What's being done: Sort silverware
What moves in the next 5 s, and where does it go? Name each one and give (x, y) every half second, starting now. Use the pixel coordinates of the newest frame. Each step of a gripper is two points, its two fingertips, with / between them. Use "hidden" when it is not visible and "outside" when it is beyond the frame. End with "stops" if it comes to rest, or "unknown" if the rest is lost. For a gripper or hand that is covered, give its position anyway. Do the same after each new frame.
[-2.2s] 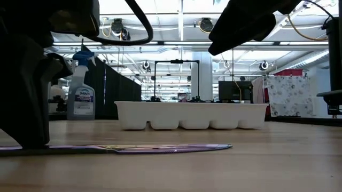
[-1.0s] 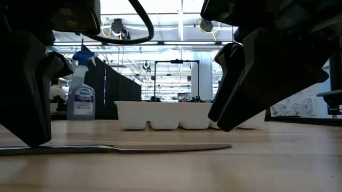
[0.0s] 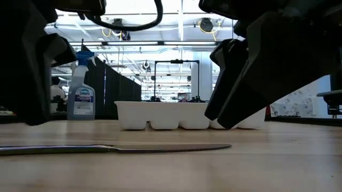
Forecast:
iridescent table knife: (108, 149) (108, 147) (109, 146) (110, 146) (112, 145) (121, 143) (126, 142) (123, 143) (126, 143) stops
robot's left gripper: (38, 123)/(38, 123) (0, 151)/outside (18, 124)/outside (31, 145)/(1, 156) (41, 150)/(21, 154) (62, 145)/(56, 147) (60, 145)/(58, 146) (54, 141)/(53, 142) (54, 139)/(53, 140) (64, 136)/(47, 141) (52, 146)/(40, 151)
robot's right gripper: (219, 122)/(208, 117) (219, 123)/(207, 117) (211, 122)/(202, 116) (208, 120)/(199, 114) (209, 120)/(198, 114) (208, 120)/(198, 113) (197, 119)/(192, 113) (199, 119)/(193, 114) stops

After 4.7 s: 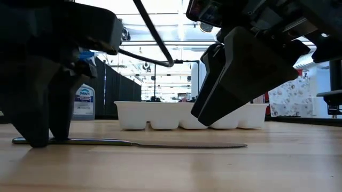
robot's left gripper: (59, 143)/(39, 150) (51, 147)/(42, 150) (52, 143)/(45, 145) (52, 142)/(46, 145) (56, 141)/(50, 143) (73, 117)/(68, 118) (74, 112)/(68, 113) (86, 124)/(74, 129) (81, 140)/(67, 146) (74, 143)/(69, 145) (67, 145)/(67, 146)
robot's right gripper: (201, 120)/(194, 114) (201, 120)/(194, 114) (201, 120)/(194, 114) (206, 162)/(197, 147) (197, 158)/(192, 148) (191, 155)/(188, 147) (188, 150)/(188, 150) (191, 152)/(191, 152) (193, 146)/(193, 146) (195, 146)/(192, 143) (196, 147)/(191, 139)

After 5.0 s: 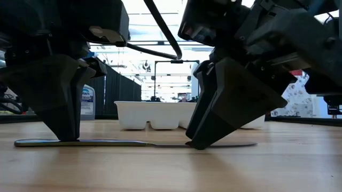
iridescent table knife: (136, 143) (136, 143) (137, 142) (136, 142) (124, 145) (121, 145) (125, 145) (137, 145) (149, 146) (152, 145) (154, 145)
robot's left gripper: (67, 145)/(67, 146) (73, 139)/(73, 139) (80, 127)/(80, 127) (73, 138)/(68, 140) (63, 141)/(43, 146) (50, 139)/(28, 142) (45, 150)/(26, 155) (62, 170)/(59, 171) (70, 164)/(68, 166) (77, 149)/(75, 150) (77, 147)/(75, 148)
robot's right gripper: (196, 147)/(191, 139) (205, 151)/(199, 143) (205, 150)/(203, 147) (207, 150)/(207, 150) (208, 151)/(208, 151) (208, 152)/(208, 152) (207, 151)/(207, 151) (203, 139)/(201, 138) (199, 135)/(196, 133) (210, 141)/(204, 135) (220, 146)/(210, 140)

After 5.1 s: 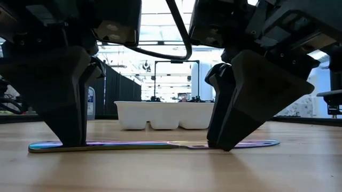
iridescent table knife: (154, 145) (155, 146) (159, 146) (163, 146) (165, 146) (166, 146) (174, 145) (163, 144) stops
robot's left gripper: (78, 147)/(76, 148) (91, 117)/(89, 117) (84, 131)/(77, 133) (89, 130)/(75, 134) (96, 141)/(81, 152) (93, 167)/(87, 173) (103, 164)/(102, 164) (92, 144)/(92, 145) (84, 137)/(83, 137) (74, 94)/(74, 94) (88, 98)/(87, 98)
robot's right gripper: (222, 146)/(212, 141) (222, 147)/(214, 142) (229, 150)/(219, 144) (231, 124)/(226, 123) (255, 149)/(241, 143) (255, 149)/(240, 143) (252, 145)/(238, 140) (258, 146)/(243, 141) (258, 146)/(243, 141) (268, 124)/(266, 124) (269, 140)/(269, 140)

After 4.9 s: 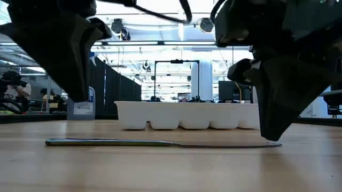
iridescent table knife: (164, 143) (164, 143) (164, 143) (157, 144) (150, 145) (142, 147) (132, 146) (131, 146) (134, 145) (138, 145) (142, 145)
robot's left gripper: (82, 100)/(81, 100) (112, 78)/(109, 84) (89, 101)/(91, 106) (80, 137)/(79, 144) (77, 156)/(68, 164) (86, 166)/(78, 173) (93, 182)/(90, 186) (97, 182)/(96, 184) (99, 180)/(98, 182) (102, 177)/(101, 179) (108, 172)/(107, 174)
robot's right gripper: (268, 136)/(268, 136) (273, 149)/(273, 149) (276, 150)/(276, 150) (283, 153)/(283, 153) (287, 154)/(287, 154) (264, 149)/(264, 149) (248, 146)/(248, 146) (244, 135)/(244, 135) (225, 125)/(223, 124) (182, 125)/(174, 122) (155, 135)/(150, 131)

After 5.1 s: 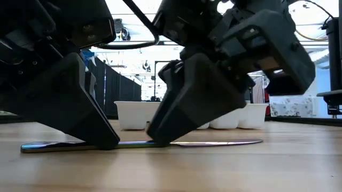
iridescent table knife: (142, 145) (145, 144) (148, 144) (151, 143) (150, 140) (152, 137) (166, 113) (190, 61) (204, 36) (203, 47) (203, 47)
robot's left gripper: (108, 171)/(107, 173) (111, 168)/(111, 171) (119, 160)/(118, 162) (121, 152)/(120, 153) (123, 143)/(123, 144) (131, 132)/(131, 133) (138, 93)/(138, 92) (119, 36)/(120, 33) (110, 52)/(111, 51) (145, 36)/(150, 32) (165, 48)/(174, 48)
robot's right gripper: (156, 138)/(151, 134) (152, 152)/(150, 149) (154, 151)/(151, 148) (154, 151)/(151, 146) (154, 150)/(150, 145) (157, 151)/(157, 151) (168, 151)/(168, 151) (194, 71)/(194, 71) (204, 41)/(204, 41) (201, 50)/(201, 50) (201, 50)/(201, 50)

